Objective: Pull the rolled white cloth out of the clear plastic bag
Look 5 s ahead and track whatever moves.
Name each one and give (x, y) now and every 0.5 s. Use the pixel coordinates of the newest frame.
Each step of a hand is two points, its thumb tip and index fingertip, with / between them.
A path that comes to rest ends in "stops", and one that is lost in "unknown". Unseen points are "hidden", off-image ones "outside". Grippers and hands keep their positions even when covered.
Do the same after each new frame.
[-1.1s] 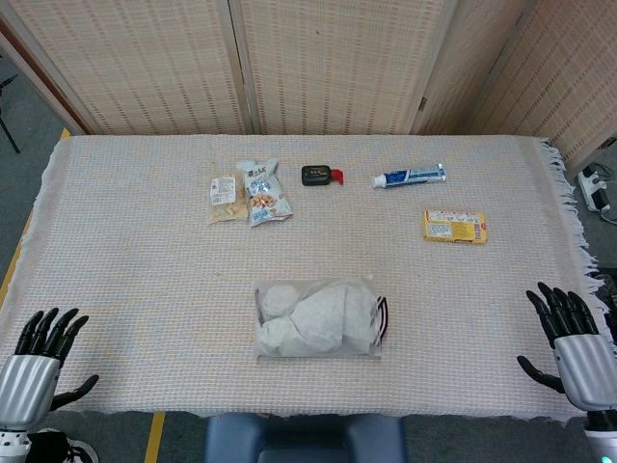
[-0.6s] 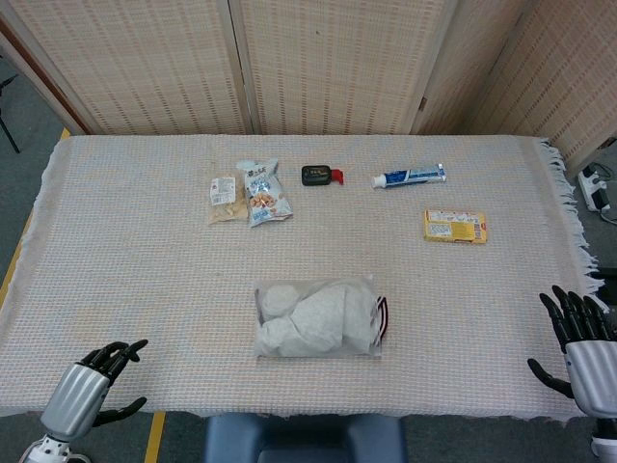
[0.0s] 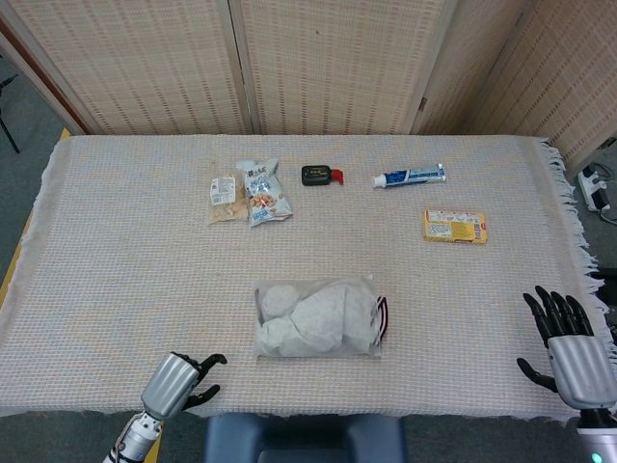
left robot hand: (218, 388)/(226, 362) (240, 371)/(247, 350) (259, 364)/(265, 346) (261, 354)/(265, 345) (264, 353)/(266, 345) (264, 356)/(266, 347) (259, 351)/(260, 343) (255, 344)/(256, 337) (252, 340)/(253, 333) (251, 339)/(252, 331) (247, 337)/(248, 328)
right robot hand: (519, 360)/(525, 295) (522, 358)/(529, 293) (524, 359)/(532, 293) (521, 362)/(526, 295) (503, 362)/(504, 302) (448, 350)/(440, 318) (405, 331)/(398, 313) (382, 334)/(375, 313) (376, 340)/(369, 317) (374, 341)/(368, 319) (372, 341)/(367, 326)

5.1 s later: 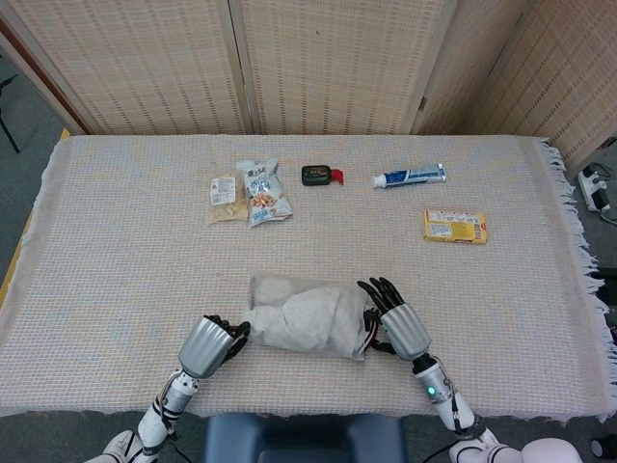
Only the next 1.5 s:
clear plastic bag: (308, 316) (300, 320) (214, 291) (214, 290)
white cloth with striped trim: (310, 317) (311, 325) (372, 310) (388, 310)
left robot hand: (247, 337)/(248, 328) (227, 321)/(227, 313) (146, 284)/(144, 274) (147, 301)/(148, 281)
right robot hand: (372, 341)/(367, 327) (398, 336)/(392, 320) (467, 301)/(466, 287) (487, 303)/(486, 287)

